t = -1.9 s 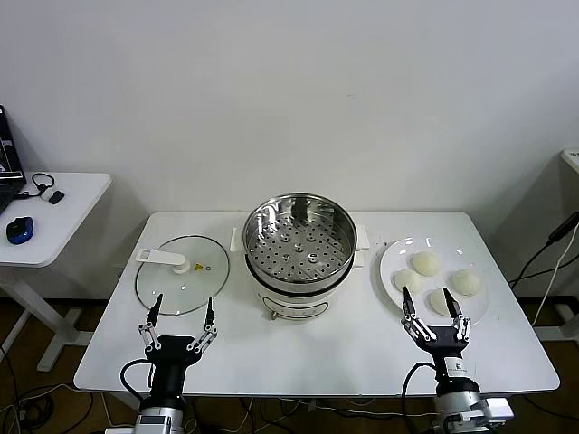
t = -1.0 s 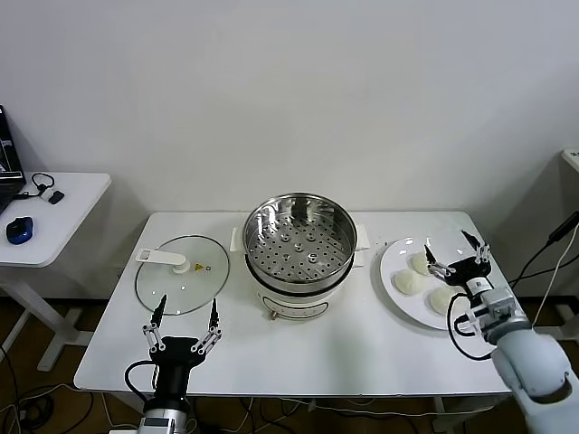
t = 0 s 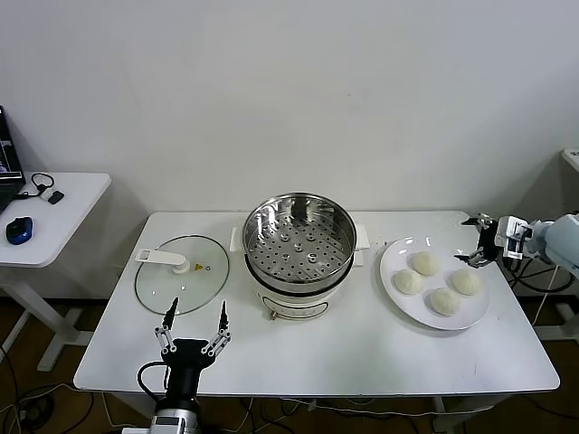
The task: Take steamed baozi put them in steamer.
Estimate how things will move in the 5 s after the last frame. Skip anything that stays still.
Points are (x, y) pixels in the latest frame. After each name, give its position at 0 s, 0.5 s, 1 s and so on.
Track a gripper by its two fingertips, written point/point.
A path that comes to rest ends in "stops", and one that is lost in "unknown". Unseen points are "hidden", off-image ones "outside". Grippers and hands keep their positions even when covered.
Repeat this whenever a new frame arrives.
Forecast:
white baozi: (426, 263) (426, 263) (426, 263) (426, 263) (426, 263) (426, 263) (426, 263) (426, 256) (413, 229) (374, 206) (326, 198)
robot's left gripper: (176, 292)/(222, 296) (175, 294)/(221, 298) (172, 296)/(218, 298) (170, 298)/(216, 301) (168, 298)/(213, 301) (168, 298)/(213, 300) (167, 297)/(213, 300) (167, 296)/(212, 299) (166, 294)/(212, 297) stops
robot's right gripper: (464, 226)/(454, 258) (444, 240)/(444, 271) (431, 237)/(435, 266) (424, 242)/(429, 269) (423, 246)/(429, 273) (422, 248)/(428, 274) (423, 251)/(428, 272) (425, 247)/(430, 268) (415, 222)/(423, 243) (372, 190)/(386, 212) (319, 187)/(341, 203)

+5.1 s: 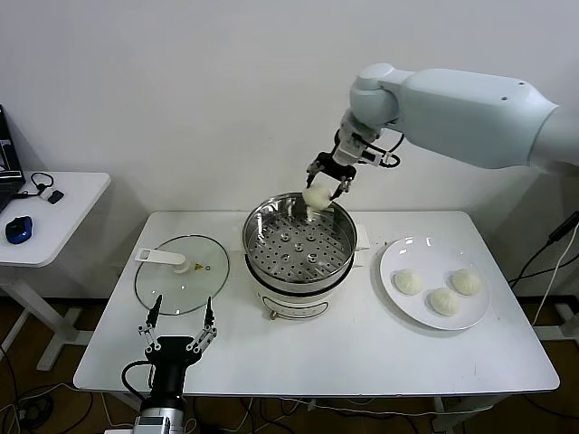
white baozi: (318, 197) (299, 212) (299, 215) (296, 216) (303, 221) stops
robot's right gripper: (310, 188)/(333, 201) (290, 207)/(314, 214) (289, 211)/(312, 217) (286, 212)/(309, 218) (280, 207)/(312, 214) (293, 201)/(327, 209) (343, 193)/(370, 216) (400, 217)/(413, 247) (416, 249)/(426, 278) (412, 262)/(420, 290) (410, 268)/(416, 296)

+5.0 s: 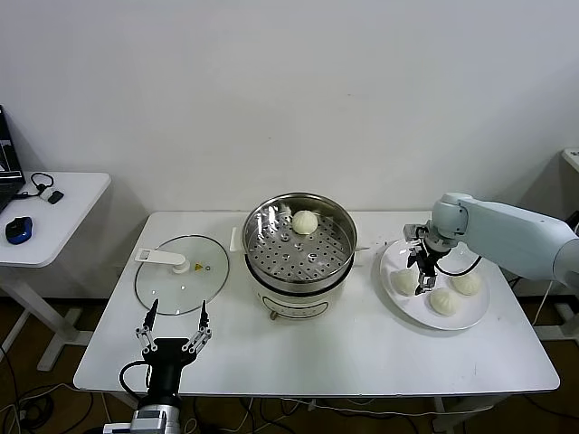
white baozi: (408, 281) (408, 281) (406, 276) (396, 248) (354, 225) (307, 224) (277, 233) (272, 240) stops
robot's right gripper: (410, 268)/(416, 296) (406, 271)/(411, 298) (405, 270)/(409, 290) (396, 243)/(402, 265) (359, 218)/(364, 241) (309, 216)/(314, 238) (277, 226)/(280, 248) (271, 234)/(274, 257) (274, 222)/(277, 251) (323, 209)/(329, 238) (390, 228)/(400, 258)

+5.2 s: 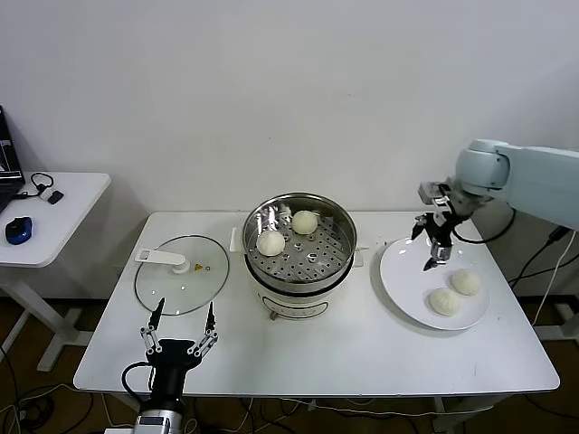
white baozi: (444, 301) (444, 301) (444, 301) (444, 301) (444, 301) (442, 299) (437, 286) (416, 255) (372, 235) (319, 226) (314, 241)
robot's right gripper: (411, 239)/(422, 270) (439, 262)/(450, 293) (446, 281)/(457, 312) (443, 285)/(453, 315) (440, 285)/(450, 315) (439, 290)/(447, 313) (436, 286)/(442, 301) (419, 256)/(427, 272) (369, 219)/(382, 234) (315, 220)/(331, 232) (292, 239)/(312, 249)

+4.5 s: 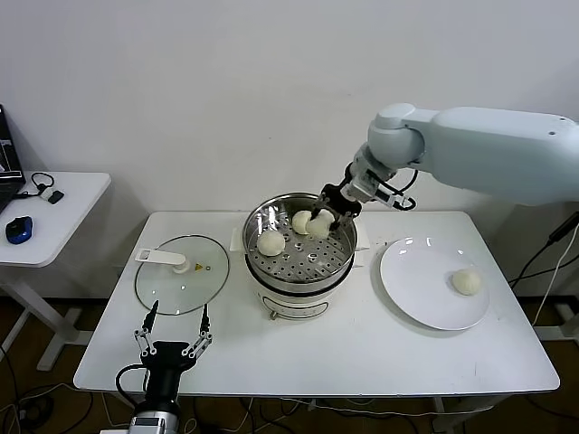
white baozi: (319, 226) (314, 241) (308, 255) (305, 268) stops
robot's right gripper: (315, 220)/(331, 232) (292, 239)/(312, 249) (293, 258)/(315, 264) (285, 259)/(319, 267) (295, 249)/(331, 260) (352, 218)/(382, 240) (414, 227)/(437, 255) (453, 248)/(474, 276) (468, 257)/(487, 285) (469, 265)/(486, 292) (463, 269)/(478, 296)

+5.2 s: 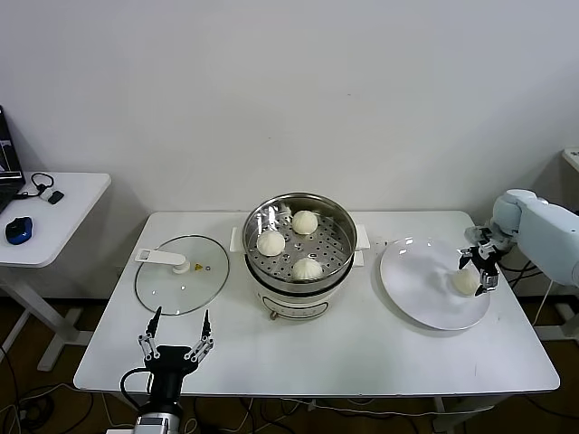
white baozi: (466, 281) (466, 281) (467, 270) (454, 247) (402, 216) (352, 213) (336, 229) (329, 245) stops
robot's left gripper: (161, 302)/(207, 305) (162, 301)/(208, 305) (160, 298)/(206, 301) (161, 293)/(208, 297) (167, 288)/(213, 291) (166, 285)/(213, 288) (163, 286)/(209, 289) (161, 286)/(208, 288) (160, 283)/(207, 286) (161, 281)/(208, 285) (164, 282)/(211, 286)
robot's right gripper: (462, 270)/(477, 297) (463, 271)/(476, 296) (465, 268)/(477, 290) (456, 243)/(469, 264) (406, 207)/(417, 231) (355, 198)/(364, 224) (329, 219)/(336, 243) (327, 227)/(335, 254) (331, 213)/(337, 243) (344, 189)/(338, 221) (366, 177)/(344, 206)

